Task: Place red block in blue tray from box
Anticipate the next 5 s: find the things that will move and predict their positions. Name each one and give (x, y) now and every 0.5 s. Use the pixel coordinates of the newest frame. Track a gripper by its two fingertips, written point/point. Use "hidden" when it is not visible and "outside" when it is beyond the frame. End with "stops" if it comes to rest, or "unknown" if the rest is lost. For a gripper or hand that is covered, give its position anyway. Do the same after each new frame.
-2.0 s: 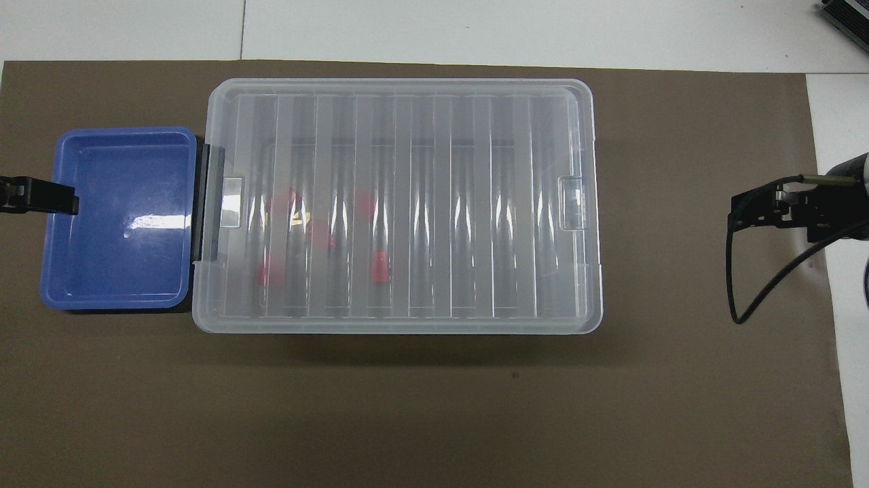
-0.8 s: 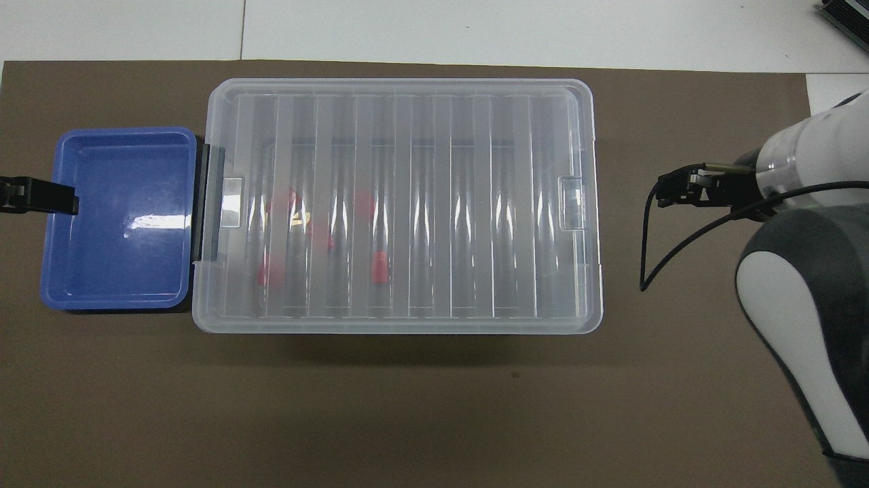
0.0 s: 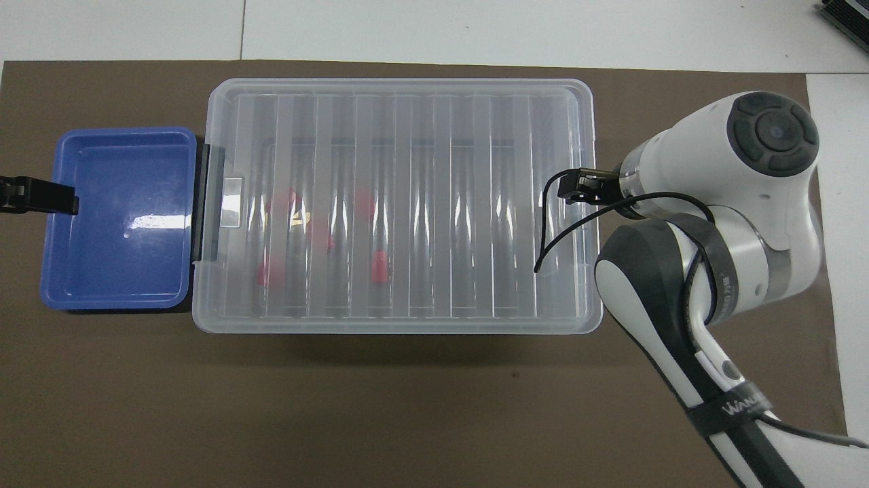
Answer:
clear ribbed plastic lid: (399, 206) (400, 206) (413, 207) (457, 207) (493, 208) (513, 209) (538, 209) (549, 209) stops
robot's left gripper: (67, 203)/outside (67, 203)/outside (67, 203)/outside (67, 203)/outside (67, 203)/outside (67, 203)/outside (67, 203)/outside (54, 208)/outside (204, 179)/(136, 205) (302, 202)/(252, 225) (327, 207)/(282, 226)
robot's right gripper: (628, 210)/(572, 198) (638, 224)/(582, 213) (657, 227)/(599, 221) (699, 219)/(642, 223) (730, 215)/(673, 224) (756, 214)/(701, 226) (779, 215)/(724, 229) (784, 216)/(729, 231) (790, 216)/(735, 230) (784, 208)/(721, 210) (763, 218)/(693, 209)

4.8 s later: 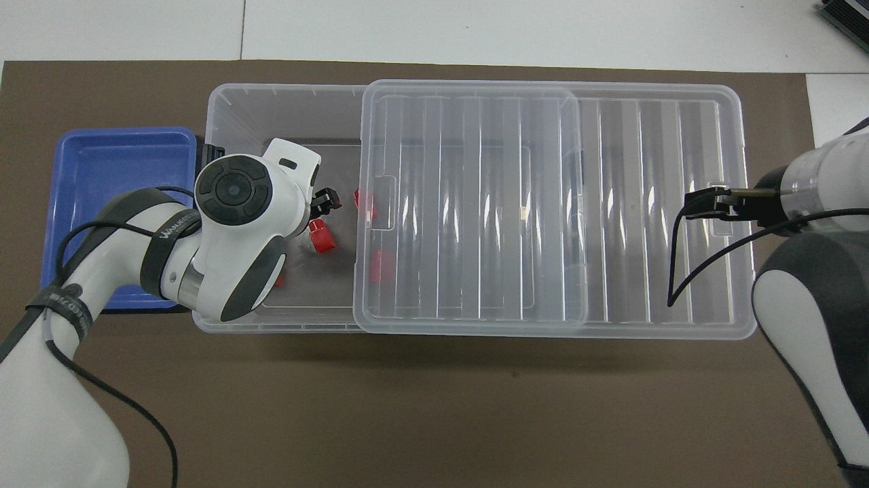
clear ribbed plastic lid: (554, 209) (554, 209) (554, 209) (554, 209) (554, 209) (554, 209) (554, 209) (554, 209) (554, 209) (554, 209) (527, 209)
red block: (322, 236) (322, 236) (321, 236) (309, 233) (272, 224) (160, 200) (88, 189) (118, 214) (115, 230) (124, 227) (125, 226)
robot's left gripper: (321, 207)/(274, 227) (327, 208)/(283, 227) (328, 216)/(286, 233) (329, 225)/(309, 234) (285, 210)/(267, 217) (169, 193)/(144, 198) (81, 180)/(58, 178) (129, 210)/(110, 207) (121, 226)/(103, 223) (131, 222)/(112, 219) (136, 222)/(90, 217)
robot's right gripper: (756, 218)/(690, 212) (784, 213)/(711, 200) (810, 225)/(736, 207) (813, 233)/(739, 215) (807, 236)/(732, 220) (802, 238)/(729, 222) (783, 230)/(760, 224) (797, 229)/(796, 229) (781, 233)/(781, 233) (759, 237)/(759, 237) (729, 230)/(728, 230)

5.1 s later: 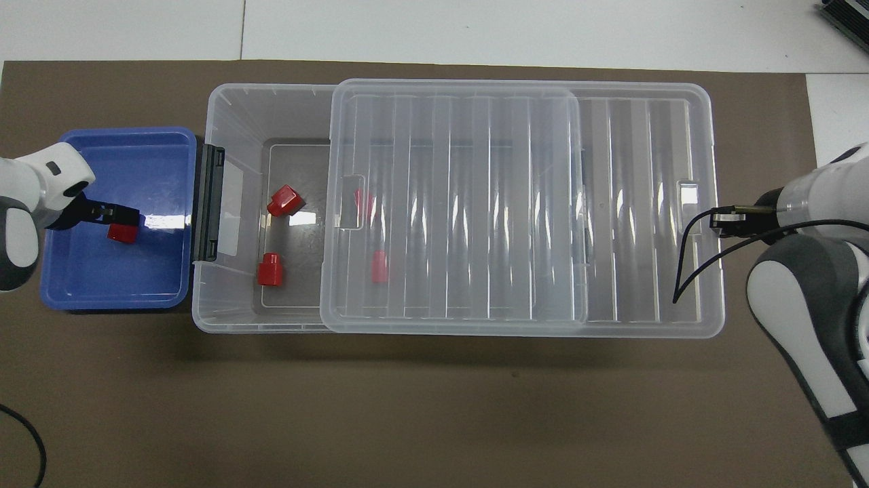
clear ribbed plastic lid: (521, 209) (467, 207) (420, 207) (402, 207) stops
robot's left gripper: (131, 217)/(80, 212) (82, 185)/(19, 185) (55, 206)/outside (83, 213)/(8, 208) (62, 211)/outside (69, 214)/outside (83, 217)/(6, 209) (88, 217)/(11, 209) (82, 217)/(5, 209) stops
robot's right gripper: (720, 230)/(719, 230) (664, 237)/(663, 237) (622, 244)/(622, 244) (607, 243)/(607, 243) (611, 241)/(611, 241) (697, 242)/(673, 241) (789, 232)/(721, 218) (820, 222)/(746, 207) (804, 226)/(730, 213) (800, 232)/(727, 219) (790, 235)/(719, 221)

